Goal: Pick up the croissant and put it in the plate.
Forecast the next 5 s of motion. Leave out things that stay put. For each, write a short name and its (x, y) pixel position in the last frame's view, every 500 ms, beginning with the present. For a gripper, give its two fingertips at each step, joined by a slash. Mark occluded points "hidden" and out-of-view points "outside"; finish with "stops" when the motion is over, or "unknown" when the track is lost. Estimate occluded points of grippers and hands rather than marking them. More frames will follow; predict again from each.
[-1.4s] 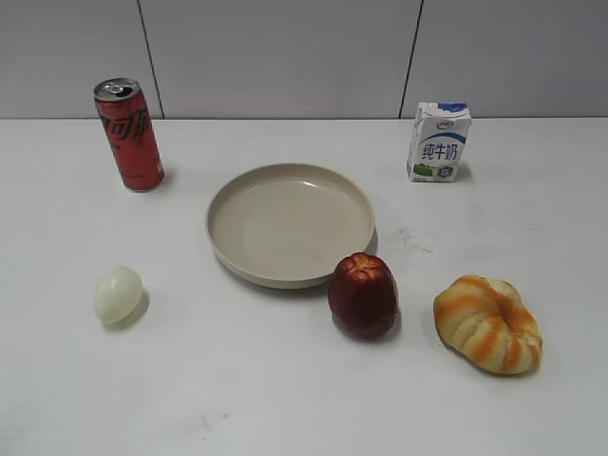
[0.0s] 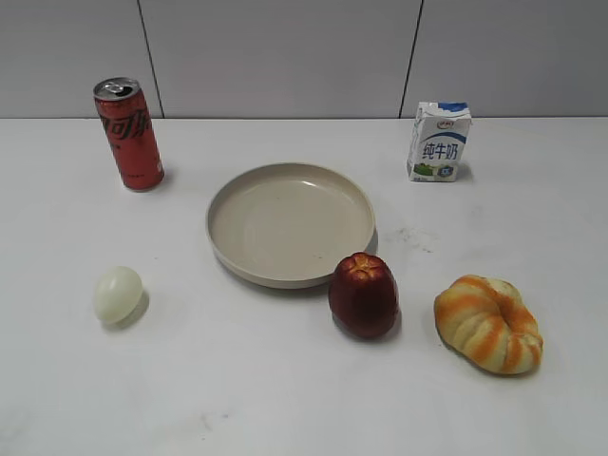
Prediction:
orange striped croissant: (488, 325) (489, 326) (490, 327) (416, 252) (343, 178) (308, 212) (301, 224) stops
robot's right gripper: outside (464, 295)/(523, 282) (447, 322)/(485, 316) (453, 250)/(469, 248) (323, 134)/(337, 130) (276, 217)/(303, 206) (277, 172)/(326, 157) (482, 105)/(544, 99) outside outside outside

